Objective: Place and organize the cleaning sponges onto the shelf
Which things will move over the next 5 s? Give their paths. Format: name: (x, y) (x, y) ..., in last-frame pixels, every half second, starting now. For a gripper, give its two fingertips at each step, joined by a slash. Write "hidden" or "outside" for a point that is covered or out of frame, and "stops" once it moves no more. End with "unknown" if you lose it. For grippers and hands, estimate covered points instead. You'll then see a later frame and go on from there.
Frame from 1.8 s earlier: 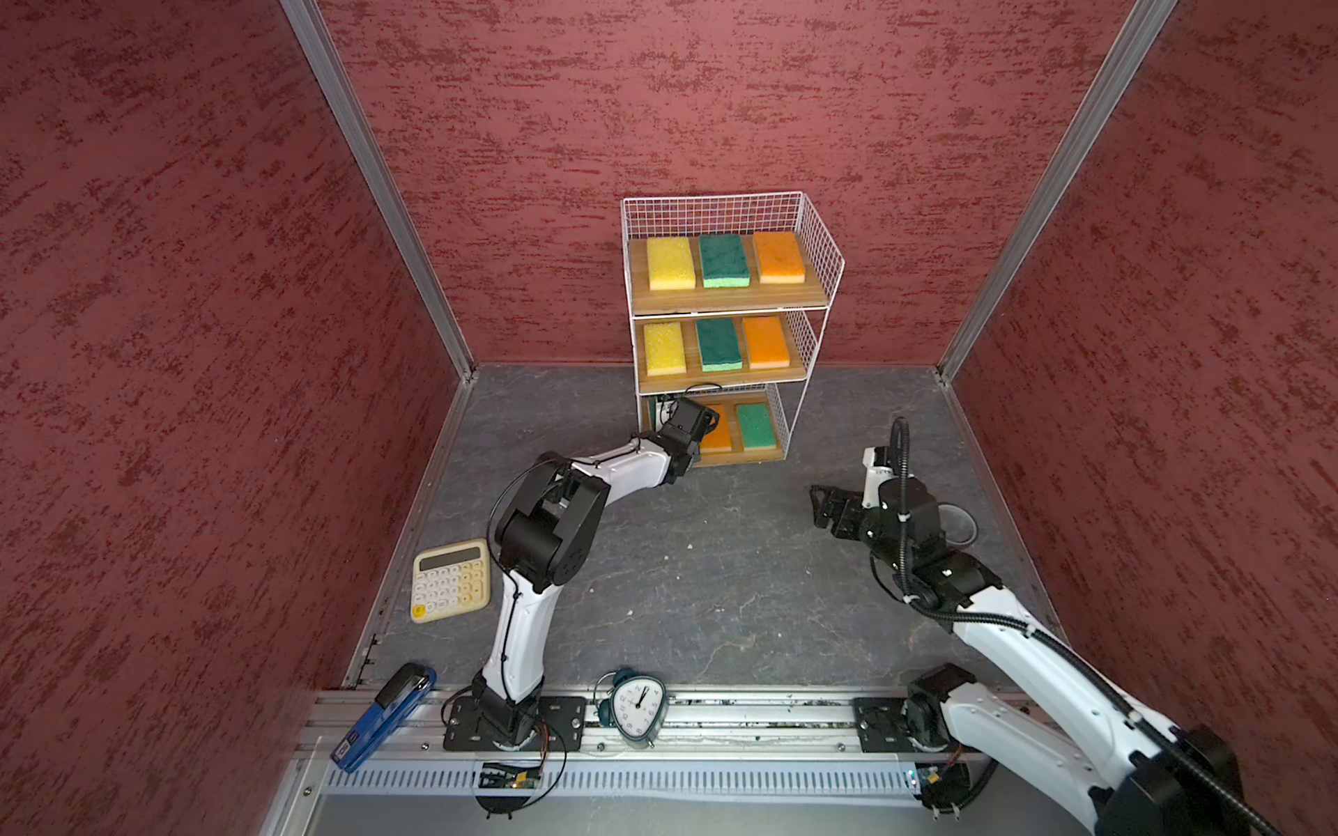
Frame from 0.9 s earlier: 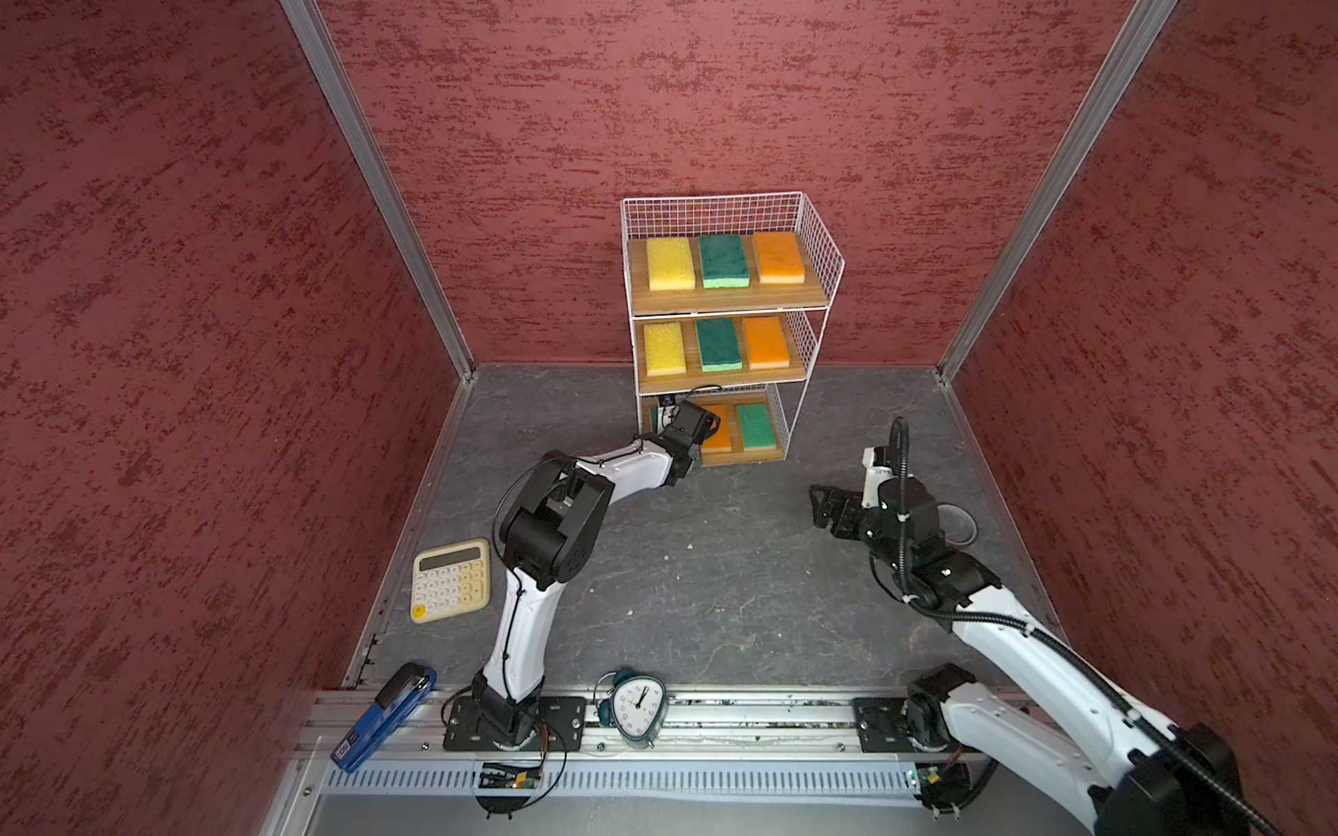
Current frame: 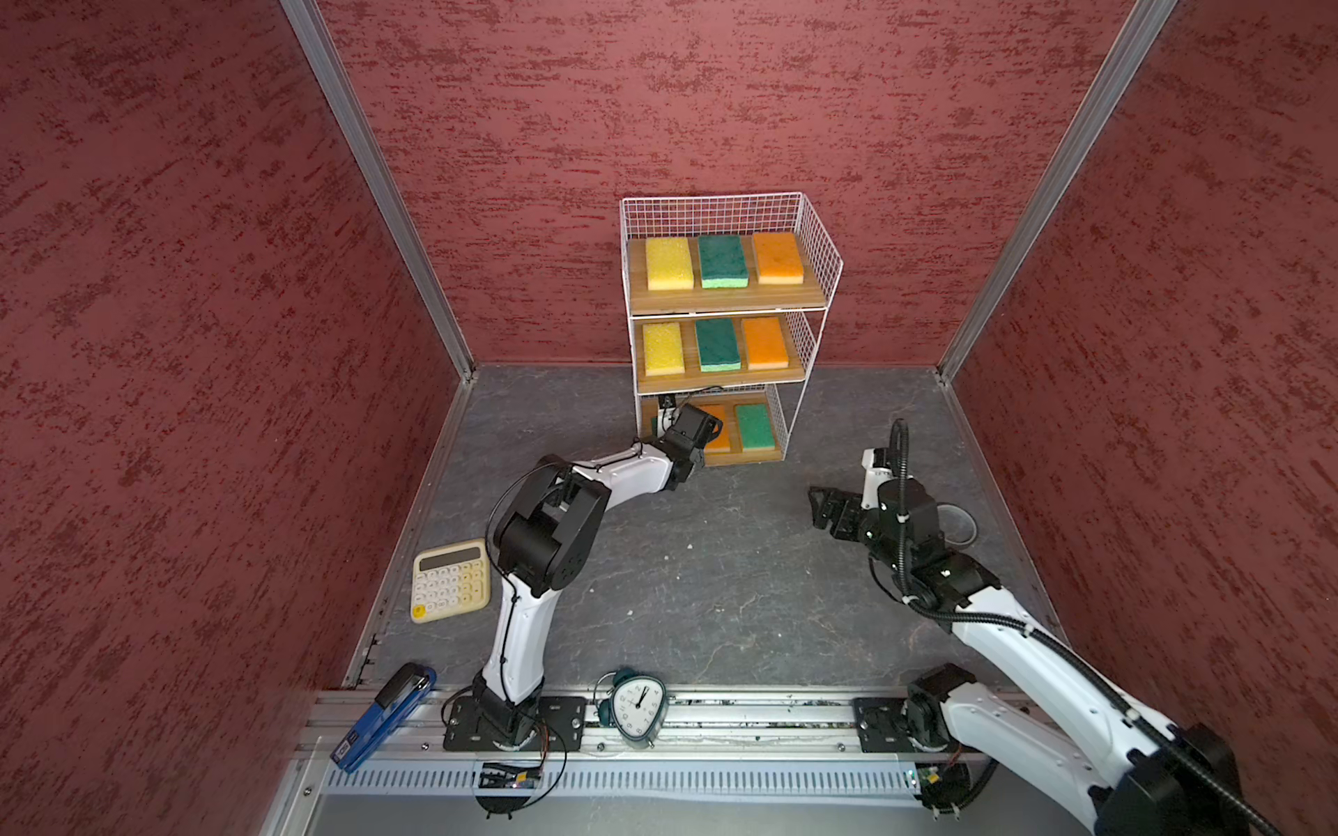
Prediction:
robot's left gripper: (654, 449)/(687, 445) (649, 460)/(686, 459) (584, 496)/(618, 490) (561, 504)/(592, 493) (563, 504)/(594, 492) (566, 505)/(597, 494) (566, 505)/(597, 492) (567, 507)/(597, 494) (571, 509)/(600, 495) (576, 514)/(606, 500) (581, 517)/(612, 504)
robot's right gripper: (810, 490)/(853, 498) (789, 500)/(822, 511) (724, 502)/(729, 505) (680, 481)/(681, 481) (679, 478)/(679, 478) (679, 467)/(679, 468) (676, 466)/(676, 466) (672, 462)/(672, 462) stops

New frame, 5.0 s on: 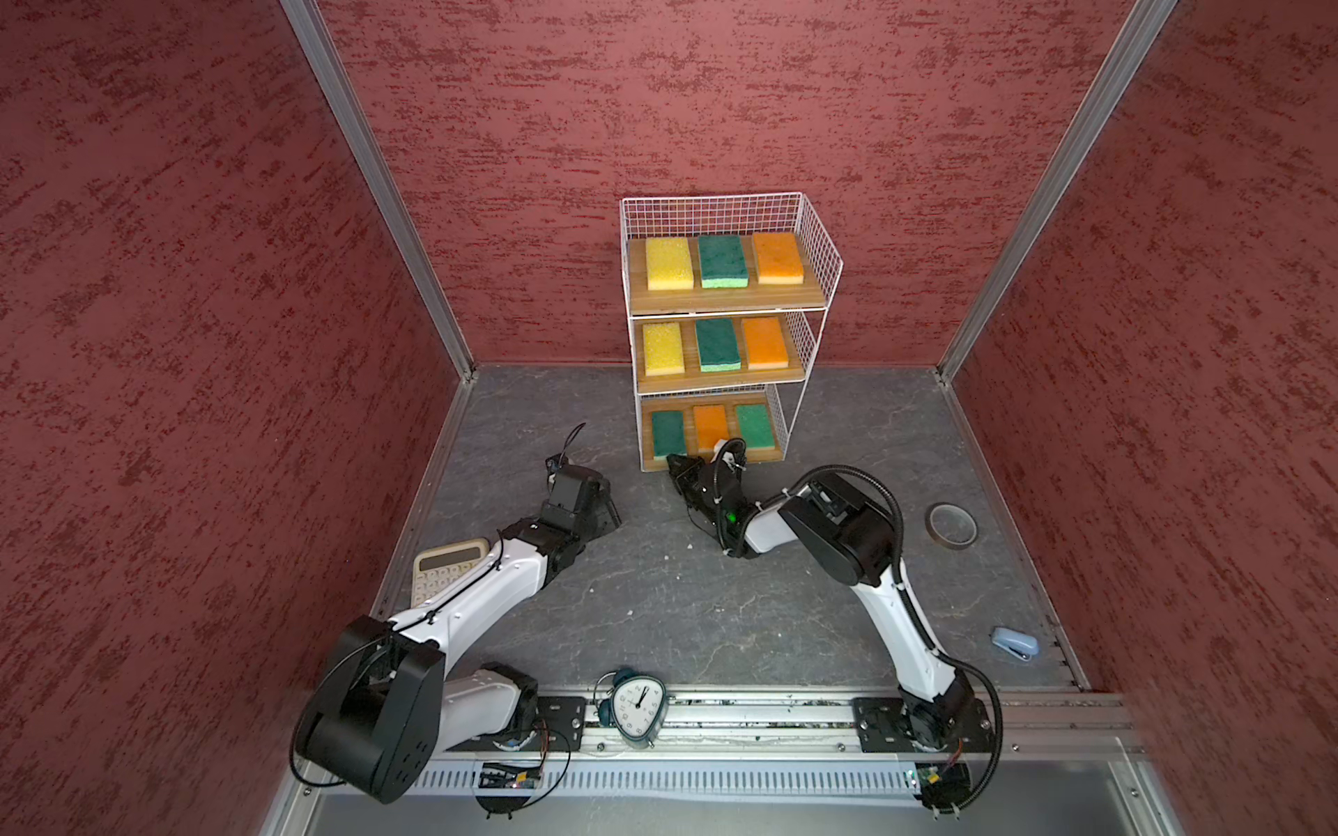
robot's left gripper: (581, 517)/(612, 504) (583, 518)/(613, 505) (584, 518)/(614, 506) (581, 520)/(613, 507) (560, 519)/(594, 506) (551, 521)/(590, 508) (552, 500)/(603, 485) (527, 491)/(579, 472) (483, 476)/(533, 450) (474, 484)/(521, 458) (493, 466)/(540, 450)
robot's right gripper: (675, 454)/(675, 454) (674, 452)/(675, 452) (677, 453)/(677, 453) (692, 470)/(692, 470) (708, 476)/(708, 477) (744, 480)/(750, 482) (813, 449)/(844, 463) (864, 430)/(914, 450) (900, 436)/(952, 457) stops

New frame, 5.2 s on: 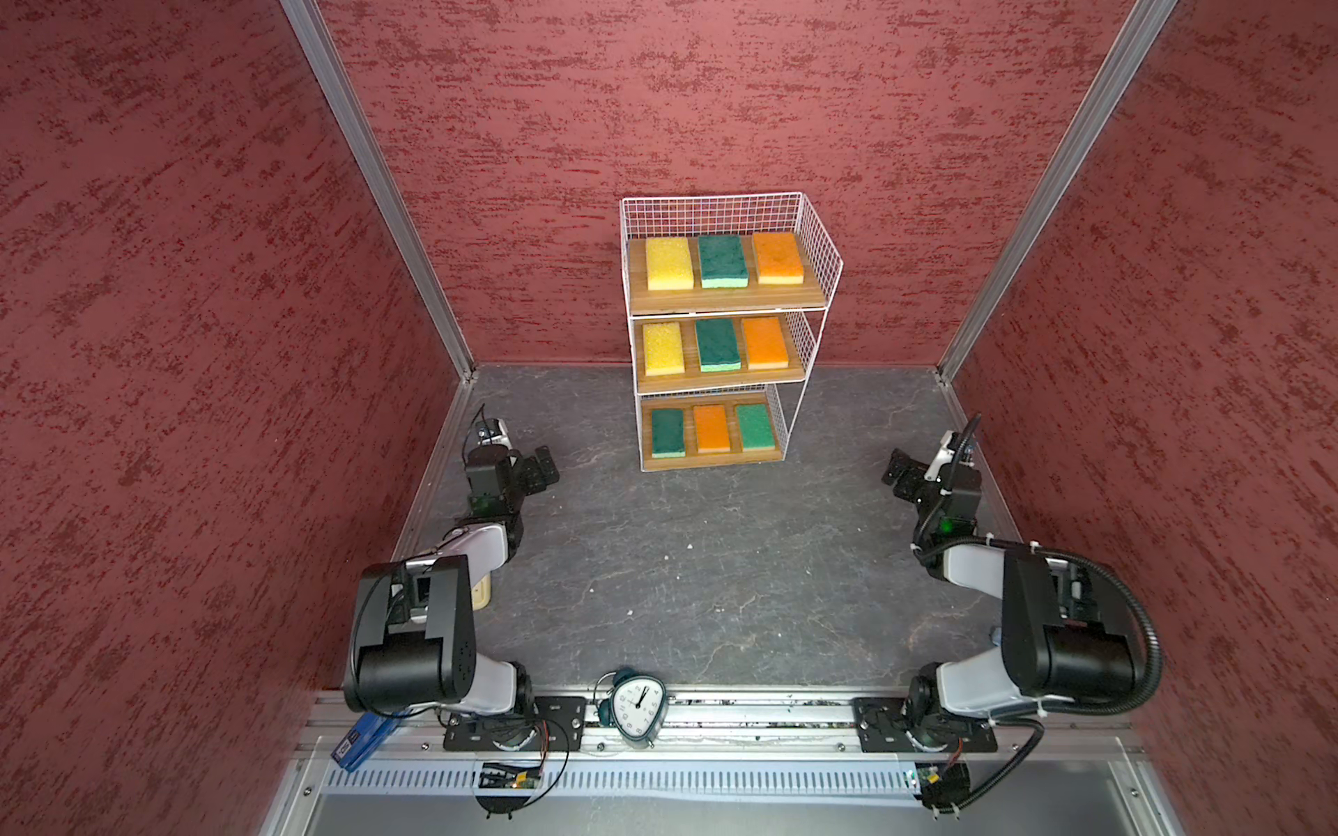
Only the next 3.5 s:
robot's left gripper: (500, 462)/(547, 449) (529, 459)/(576, 456) stops
robot's right gripper: (898, 450)/(944, 468) (882, 468)/(929, 478) stops

